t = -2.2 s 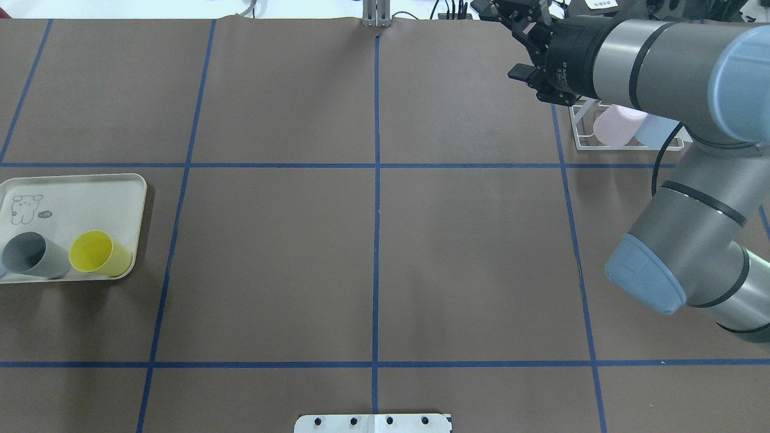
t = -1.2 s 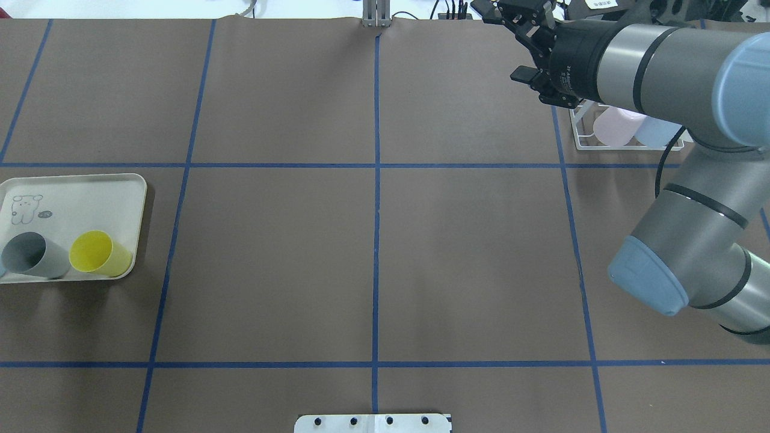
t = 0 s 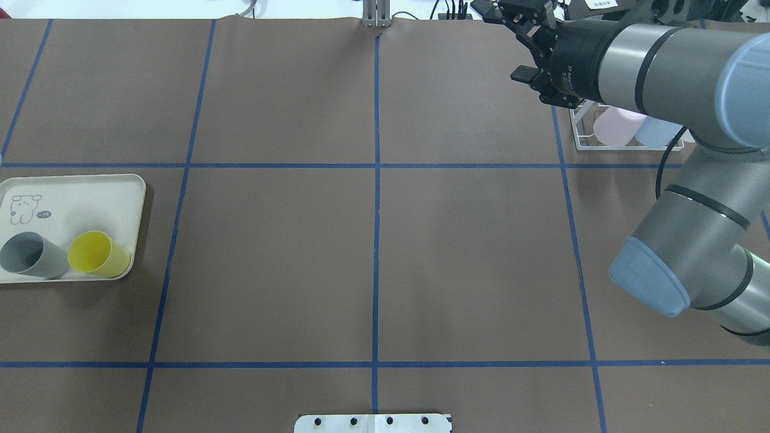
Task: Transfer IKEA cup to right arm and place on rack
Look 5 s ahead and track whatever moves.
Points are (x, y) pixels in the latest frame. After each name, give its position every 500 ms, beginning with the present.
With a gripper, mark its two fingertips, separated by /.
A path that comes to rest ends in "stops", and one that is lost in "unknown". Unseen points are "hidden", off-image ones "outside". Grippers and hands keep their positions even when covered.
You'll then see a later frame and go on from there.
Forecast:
light blue cup: hidden (20, 58) (118, 27) (252, 13) (349, 8) (359, 7) (359, 8) (366, 15) (375, 22) (389, 42) (399, 56)
robot's left gripper: outside outside (100, 44)/(101, 43) (241, 34)/(241, 32) (346, 33)/(346, 30) (351, 24)/(350, 21) (352, 27)/(351, 24) (365, 44)/(364, 41) (372, 50)/(371, 48) (385, 75)/(385, 72) (397, 85)/(396, 83)
robot's right gripper: (489, 18)/(514, 71) (490, 18)/(515, 71) (490, 18)/(515, 71) (487, 14)/(511, 68) (470, 6)/(484, 66) (446, 13)/(452, 73) (411, 30)/(417, 88) (412, 26)/(417, 85) stops

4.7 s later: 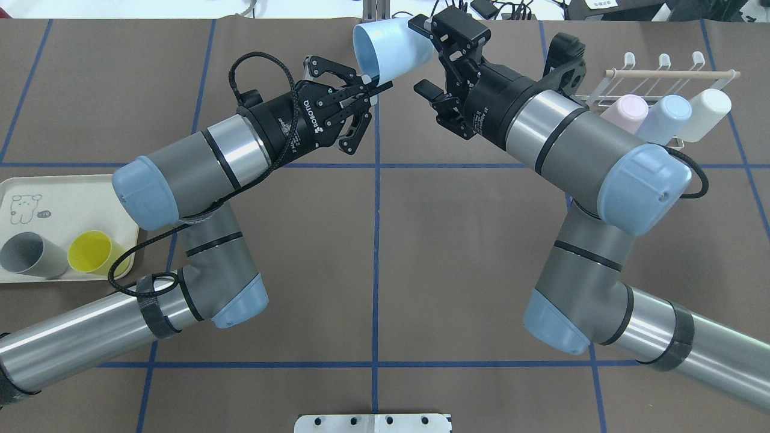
light blue cup: (393, 48) (403, 60) (408, 67) (410, 71) (407, 73) (406, 69) (444, 41) (532, 26) (621, 11) (700, 3) (722, 11)
robot's left gripper: (390, 80)/(389, 78) (401, 90)/(400, 88) (405, 96)/(404, 94) (409, 104)/(409, 102) (410, 105)/(409, 102) (412, 123)/(401, 86) (407, 137)/(387, 73) (392, 133)/(383, 74) (319, 117)/(321, 72) (229, 90)/(243, 56) (187, 89)/(205, 61)
robot's right gripper: (414, 23)/(419, 82) (414, 24)/(419, 82) (415, 24)/(420, 83) (415, 25)/(420, 83) (415, 26)/(419, 81) (415, 27)/(418, 70) outside/(451, 37) outside/(522, 1) outside outside outside

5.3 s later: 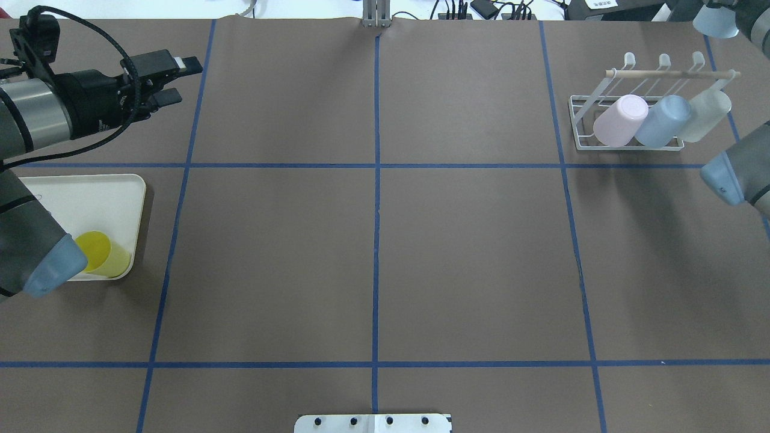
light blue cup: (718, 18) (709, 28) (710, 35) (712, 41) (712, 47) (697, 60) (685, 70) stops
robot's left gripper: (181, 93)/(200, 66) (178, 97)/(197, 71) (178, 99)/(197, 73) (178, 101)/(197, 75) (178, 101)/(197, 74) (178, 99)/(197, 72) (177, 99)/(196, 72) (167, 92)/(185, 64) (108, 72)/(134, 52) (6, 107)/(46, 113) outside
robot's right gripper: outside outside/(739, 3) (701, 9)/(737, 11) (699, 18)/(734, 21) (698, 26)/(733, 28) (698, 31)/(733, 34) (689, 37)/(738, 38) (701, 8)/(751, 11) outside outside/(688, 6) (577, 1)/(596, 51)

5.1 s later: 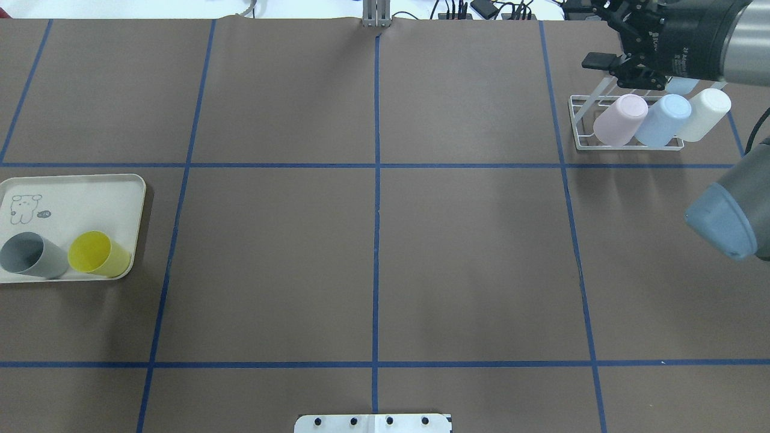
grey cup: (32, 256) (32, 256) (32, 256) (32, 256) (31, 253) (24, 235) (16, 216) (20, 172) (61, 63) (168, 18) (276, 6)
robot's left gripper: outside outside outside/(14, 242) outside/(18, 249) outside/(21, 252) (14, 248)/(18, 250) (11, 241)/(12, 241) outside (36, 66)/(37, 66) (154, 31)/(154, 30) (269, 19)/(269, 18)
robot's right gripper: (567, 7)/(585, 58) (548, 19)/(566, 70) (544, 21)/(563, 71) (544, 21)/(563, 71) (544, 21)/(563, 71) (545, 22)/(563, 72) (545, 20)/(563, 71) (545, 20)/(563, 70) (543, 21)/(562, 71) (542, 20)/(560, 70) (518, 21)/(536, 72)

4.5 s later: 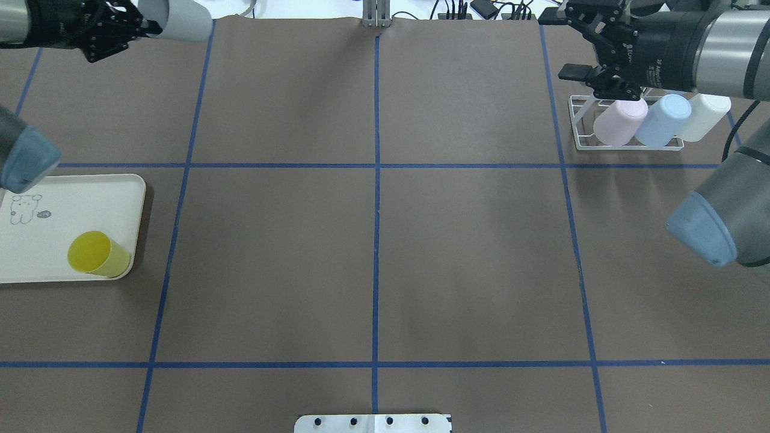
grey cup: (176, 17) (284, 6) (336, 7) (366, 8) (392, 15) (408, 22) (422, 34) (433, 44) (439, 53) (443, 59) (444, 60)
robot's left gripper: (163, 30)/(163, 29) (276, 20)/(276, 18) (333, 31)/(332, 29) (365, 31)/(364, 29) (390, 41)/(390, 39) (406, 51)/(405, 49) (420, 67)/(419, 65) (433, 75)/(432, 73) (438, 86)/(438, 84) (442, 91)/(442, 89) (444, 91)/(443, 90)
robot's right gripper: (541, 20)/(560, 70) (514, 21)/(532, 72) (468, 8)/(477, 69) (456, 16)/(456, 77) (451, 15)/(450, 76) stops

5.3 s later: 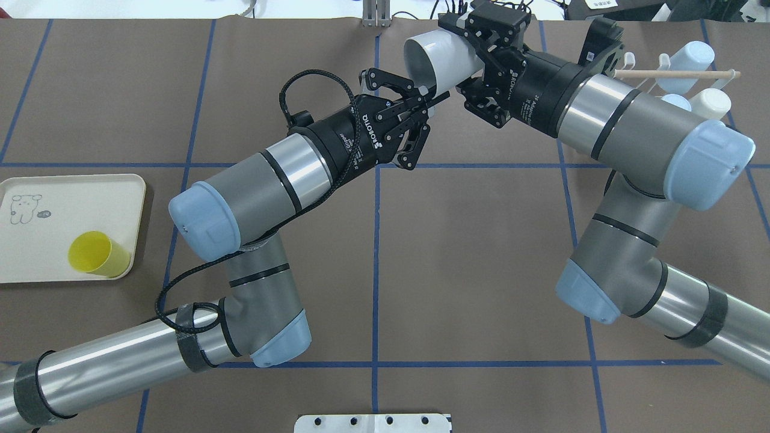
grey cup: (444, 60) (447, 53) (476, 31) (525, 29) (576, 27) (627, 26) (666, 26) (680, 24) (672, 24) (666, 28) (663, 35)
robot's left gripper: (445, 91)/(444, 89) (447, 110)/(434, 71) (442, 122)/(420, 56) (414, 128)/(404, 68) (339, 144)/(348, 97) (259, 148)/(286, 114) (203, 144)/(236, 117) stops
robot's right gripper: (443, 22)/(443, 68) (446, 16)/(446, 60) outside/(476, 37) outside/(535, 18) outside/(601, 5) (620, 4)/(660, 14) (663, 10)/(705, 13) (674, 9)/(713, 11) (661, 4)/(699, 6) (660, 11)/(697, 13) (654, 20)/(690, 22)

